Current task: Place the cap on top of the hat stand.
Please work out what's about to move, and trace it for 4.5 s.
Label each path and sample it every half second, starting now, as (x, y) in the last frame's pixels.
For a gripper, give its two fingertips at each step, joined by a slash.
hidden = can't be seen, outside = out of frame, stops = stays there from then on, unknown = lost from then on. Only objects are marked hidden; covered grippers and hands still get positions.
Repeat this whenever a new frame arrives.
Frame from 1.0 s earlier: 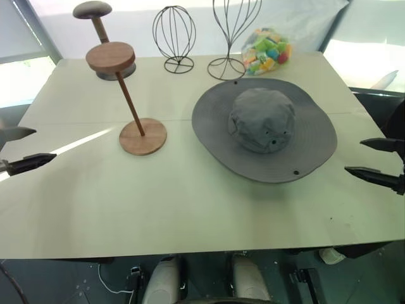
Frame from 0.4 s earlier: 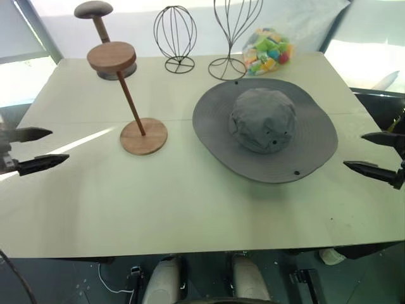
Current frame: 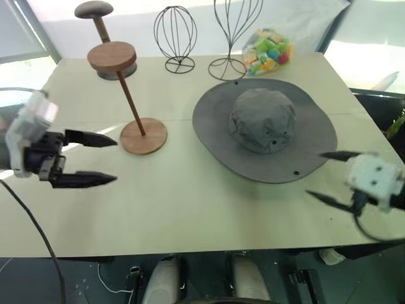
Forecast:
grey wide-brimmed hat: (265, 129) (265, 129) (262, 127) (265, 116) (263, 25) (85, 11) (92, 89) (98, 91) (96, 93) (96, 95)
left gripper: (118, 143)/(118, 178) (145, 149)/(140, 185) (152, 151)/(147, 186) (147, 141)/(146, 175) (80, 110)/(93, 137) outside outside outside outside outside
right gripper: (318, 155)/(305, 191) (308, 155)/(291, 182) (290, 141)/(278, 170) (284, 138)/(280, 147) (287, 27)/(285, 31) outside (158, 73)/(159, 77) (166, 95)/(160, 97) (187, 99)/(185, 118) (209, 104)/(209, 135)

